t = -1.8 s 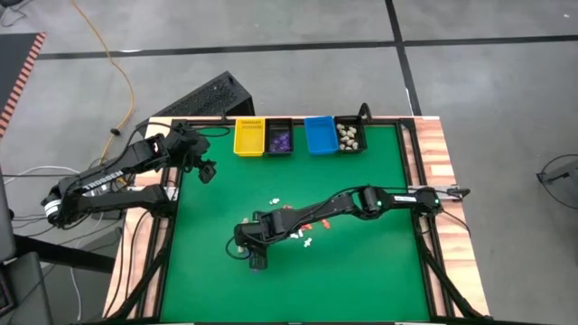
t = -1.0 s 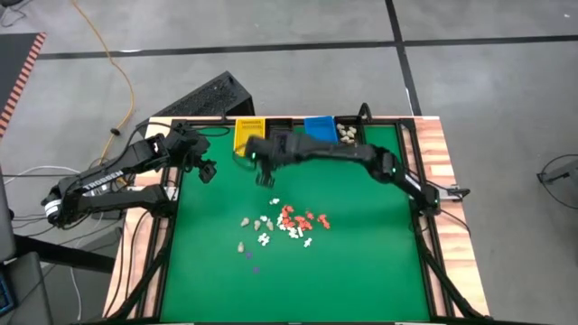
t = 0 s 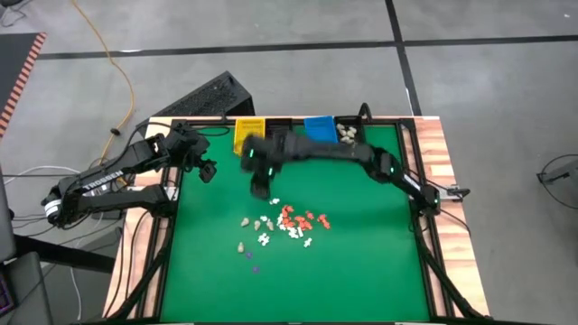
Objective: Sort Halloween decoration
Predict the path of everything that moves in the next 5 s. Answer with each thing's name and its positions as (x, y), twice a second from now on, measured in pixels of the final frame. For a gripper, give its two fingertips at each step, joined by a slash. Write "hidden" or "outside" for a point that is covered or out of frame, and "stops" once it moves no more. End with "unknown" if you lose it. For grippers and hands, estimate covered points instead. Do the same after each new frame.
purple decoration: (248, 255) hidden hidden hidden hidden hidden hidden hidden (283, 138) stops
robot's right gripper: (251, 191)/(252, 184) (241, 248)/(240, 238) (244, 265)/(244, 255) (253, 258)/(254, 249) (255, 254)/(255, 253) (261, 194)/(261, 193) (272, 137)/(274, 134) (269, 155)/(275, 146) (251, 229)/(252, 217) (250, 274)/(248, 262) (251, 278)/(250, 266)

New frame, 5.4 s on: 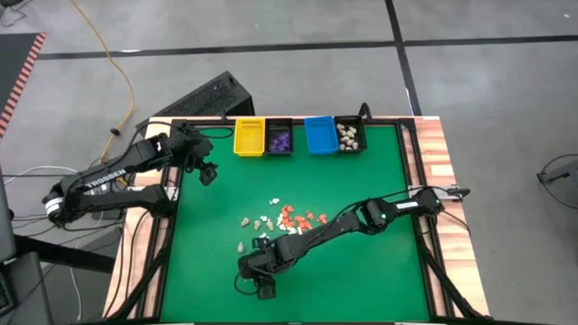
robot's left gripper: (211, 155)/(219, 165) (211, 155)/(219, 165) (211, 155)/(219, 165) (211, 155)/(219, 165) (211, 155)/(219, 165) (213, 152)/(222, 161) (216, 149)/(225, 157) (217, 147)/(227, 154) (233, 135)/(240, 142) (235, 124)/(239, 133) (219, 123)/(225, 134)
robot's right gripper: (255, 280)/(255, 268) (258, 278)/(258, 269) (260, 274)/(260, 274) (265, 233)/(265, 233) (268, 154)/(268, 154) (278, 126)/(279, 124) (278, 127)/(279, 120) (272, 117)/(275, 109) (310, 123)/(311, 115) (360, 119)/(362, 111) (336, 161)/(338, 155)

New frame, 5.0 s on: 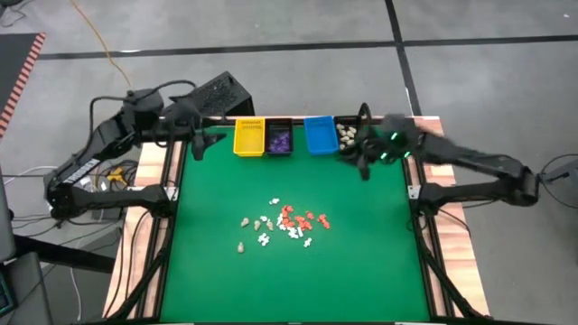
robot's left gripper: (219, 123)/(225, 134) (227, 158)/(231, 170) (232, 189)/(237, 200) (236, 191)/(240, 202) (242, 182)/(245, 194) (247, 188)/(250, 199) (249, 195)/(253, 206) (254, 196)/(257, 207) (245, 175)/(248, 186) (230, 162)/(234, 173) (224, 162)/(229, 172)
robot's right gripper: (336, 161)/(338, 155) (315, 181)/(317, 175) (306, 172)/(307, 166) (306, 167)/(307, 161) (302, 172)/(304, 166) (300, 176)/(302, 171) (306, 180)/(308, 174) (307, 180)/(309, 174) (301, 185)/(302, 179) (286, 201)/(286, 194) (274, 206)/(274, 195)

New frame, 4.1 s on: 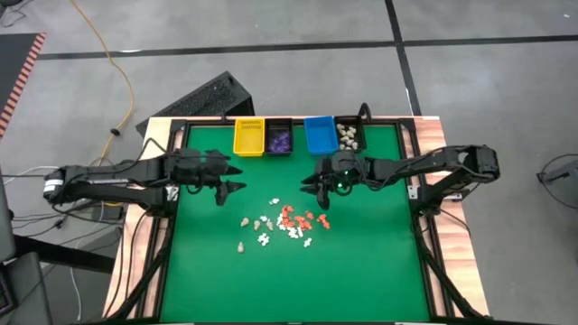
beige miniature skull: (245, 221) (245, 221) (245, 221) (245, 221) (245, 221) (245, 221) (245, 221) hidden (333, 162) hidden hidden
robot's left gripper: (242, 172)/(245, 184) (229, 163)/(234, 173) (223, 161)/(227, 171) (219, 163)/(224, 173) (215, 167)/(219, 177) (209, 168)/(213, 178) (208, 166)/(213, 176) (208, 165)/(213, 176) (207, 163)/(212, 173) (205, 160)/(211, 171) (204, 159)/(211, 169)
robot's right gripper: (300, 189)/(301, 182) (281, 202)/(281, 194) (275, 207)/(275, 195) (257, 220)/(254, 208) (238, 224)/(236, 213) (245, 229)/(244, 217) (248, 225)/(247, 219) (240, 193)/(240, 188) (295, 139)/(295, 137) (335, 163)/(336, 163) (371, 167)/(374, 167)

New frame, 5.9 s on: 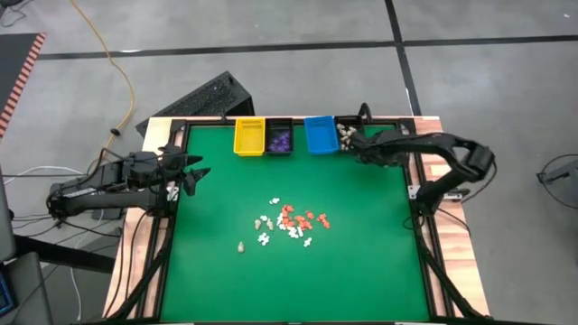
robot's right gripper: (380, 158)/(391, 160) (379, 167)/(387, 167) (379, 166)/(384, 166) (363, 149)/(367, 151) (346, 137)/(352, 138) (312, 139)/(321, 137) (265, 199)/(267, 189) (250, 226)/(250, 215) (257, 226)/(257, 215) (258, 223)/(259, 219) (258, 219)/(258, 219)

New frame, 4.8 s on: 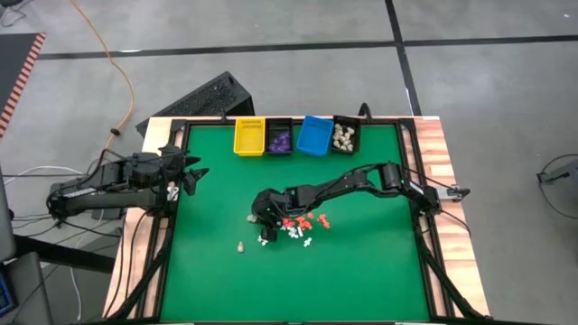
beige miniature skull: (252, 218) (249, 223) (249, 223) (248, 222) (246, 220) (245, 218) hidden hidden hidden hidden (340, 138)
robot's right gripper: (258, 221)/(258, 220) (249, 220)/(250, 215) (241, 227)/(243, 214) (245, 229)/(247, 216) (246, 226)/(248, 218) (246, 224)/(248, 220) (251, 203)/(253, 199) (308, 154)/(311, 150) (340, 132)/(343, 129) (339, 139)/(347, 131) (273, 192)/(276, 182)

